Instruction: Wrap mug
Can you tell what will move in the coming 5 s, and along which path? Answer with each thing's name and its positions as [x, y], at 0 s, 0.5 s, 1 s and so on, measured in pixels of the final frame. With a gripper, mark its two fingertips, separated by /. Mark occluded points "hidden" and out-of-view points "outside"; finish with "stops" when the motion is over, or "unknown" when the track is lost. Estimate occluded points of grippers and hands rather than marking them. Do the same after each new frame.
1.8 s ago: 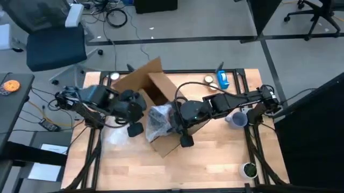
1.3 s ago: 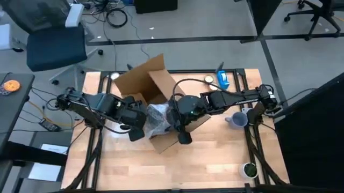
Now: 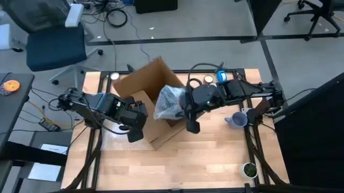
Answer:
bubble-wrapped dark mug: [171, 103] [178, 99] [180, 110] [173, 110] [171, 107] [174, 112] [176, 117] hidden hidden hidden hidden
cardboard box: [156, 104] [180, 86] [183, 95] [176, 106] [176, 107] [179, 108] [187, 110] [198, 109] [199, 108] [198, 103] [198, 103]
left gripper: [146, 114]/[146, 116] [146, 115]/[146, 117] [148, 115]/[148, 118] [149, 115]/[149, 117] [147, 121]/[147, 123] [145, 130]/[144, 132] [155, 124]/[154, 126] [166, 117]/[166, 120] [166, 118]/[166, 120] [163, 121]/[163, 123] [160, 133]/[160, 135]
right gripper: [173, 101]/[174, 107] [180, 97]/[181, 103] [182, 105]/[183, 112] [176, 105]/[179, 112] [174, 103]/[177, 110] [176, 108]/[179, 114] [179, 114]/[181, 120] [184, 116]/[186, 123] [184, 111]/[187, 123] [185, 104]/[187, 118] [189, 115]/[190, 129]

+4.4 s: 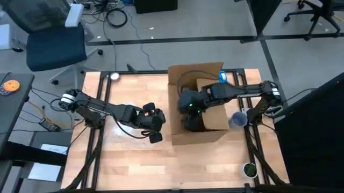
cardboard box: [198, 103] [198, 103] [197, 103] [192, 99] [183, 91] [175, 84] [166, 76] [161, 72] stops
left gripper: [164, 119]/[164, 121] [160, 130]/[160, 132] [157, 142]/[157, 144] [154, 148]/[154, 150] [153, 151]/[153, 153] [152, 154]/[152, 155] [152, 152]/[152, 154] [152, 151]/[152, 153] [154, 153]/[154, 154] [159, 154]/[159, 156] [164, 151]/[164, 153]
right gripper: [184, 101]/[186, 115] [188, 113]/[190, 127] [192, 124]/[193, 138] [187, 123]/[188, 134] [176, 113]/[176, 119] [164, 102]/[164, 105] [154, 93]/[153, 98] [148, 89]/[148, 100] [157, 123]/[160, 140] [167, 168]/[174, 183] [163, 158]/[166, 171]

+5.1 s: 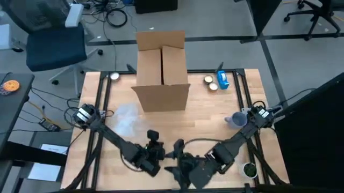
left gripper: [166, 151]/[166, 152] [169, 139]/[169, 141] [172, 130]/[172, 131] [174, 124]/[174, 125] [175, 124]/[176, 126] [178, 133]/[179, 134] [184, 136]/[184, 138] [186, 135]/[186, 137] stops
right gripper: [162, 156]/[164, 168] [169, 141]/[170, 152] [185, 122]/[183, 132] [190, 116]/[187, 123] [195, 117]/[193, 123] [212, 121]/[209, 127] [228, 117]/[225, 123] [231, 115]/[227, 122] [232, 115]/[228, 121] [232, 116]/[228, 121] [230, 117]/[228, 120]

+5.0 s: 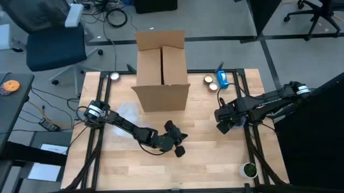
blue mug: [237, 120] [231, 120] [210, 130] [196, 135] [195, 136] hidden hidden hidden [195, 136] stops
left gripper: [188, 135]/[188, 136] [188, 135]/[188, 136] [188, 135]/[188, 136] [188, 135]/[188, 139] [188, 138]/[189, 143] [188, 141]/[188, 143] [187, 141]/[187, 143] [179, 139]/[180, 144] [161, 141]/[163, 148] [147, 144]/[150, 152] [141, 137]/[144, 142]
right gripper: [230, 117]/[228, 120] [224, 117]/[222, 120] [204, 128]/[202, 131] [191, 135]/[189, 137] [190, 136]/[189, 138] [190, 135]/[188, 139] [191, 134]/[189, 141] [193, 135]/[190, 143] [196, 143]/[194, 151] [193, 158]/[193, 166] [194, 158]/[195, 166]

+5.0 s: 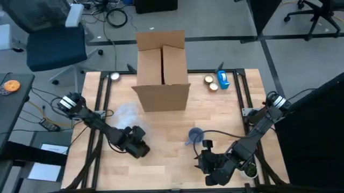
bubble wrap sheet: [126, 127] [137, 129] [157, 138] [156, 138] [140, 128] [131, 128] [127, 153] [119, 141] [138, 140] [153, 136] [154, 132]
left gripper: [141, 137]/[144, 142] [152, 142]/[153, 143] [164, 143]/[164, 145] [149, 128]/[149, 129] [130, 118]/[130, 119] [120, 114]/[120, 116] [96, 135]/[96, 137] [104, 117]/[104, 118] [143, 133]/[143, 135] [161, 131]/[161, 134] [175, 127]/[177, 134]
right gripper: [194, 158]/[195, 166] [193, 158]/[193, 166] [193, 158]/[194, 166] [195, 159]/[196, 167] [195, 160]/[196, 167] [195, 158]/[195, 166] [195, 158]/[195, 166] [195, 158]/[195, 166] [190, 154]/[190, 162] [189, 152]/[190, 160] [193, 146]/[194, 153]

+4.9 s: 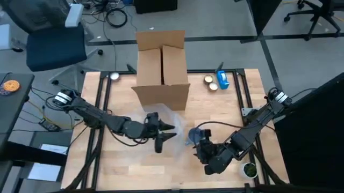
blue mug: [195, 136] [195, 136] [195, 136] [196, 135] [197, 136] [198, 139] [200, 147] [201, 154] [200, 154] [200, 157] [198, 153]
bubble wrap sheet: [155, 132] [152, 131] [152, 131] [153, 135] [156, 139] [156, 139] [157, 140] [167, 147] [167, 146] [170, 146] [172, 147]
left gripper: [175, 127]/[177, 134] [175, 126]/[178, 132] [176, 126]/[181, 132] [180, 135]/[182, 142] [181, 140]/[182, 148] [182, 139]/[183, 146] [182, 140]/[184, 146] [185, 150]/[183, 156] [187, 143]/[187, 150] [189, 145]/[187, 156] [194, 148]/[190, 161]
right gripper: [192, 147]/[193, 154] [196, 140]/[197, 147] [194, 138]/[195, 143] [195, 138]/[195, 141] [196, 140]/[196, 142] [197, 143]/[197, 145] [202, 152]/[202, 155] [207, 161]/[205, 165] [207, 160]/[205, 165] [209, 163]/[207, 168] [206, 160]/[205, 164]

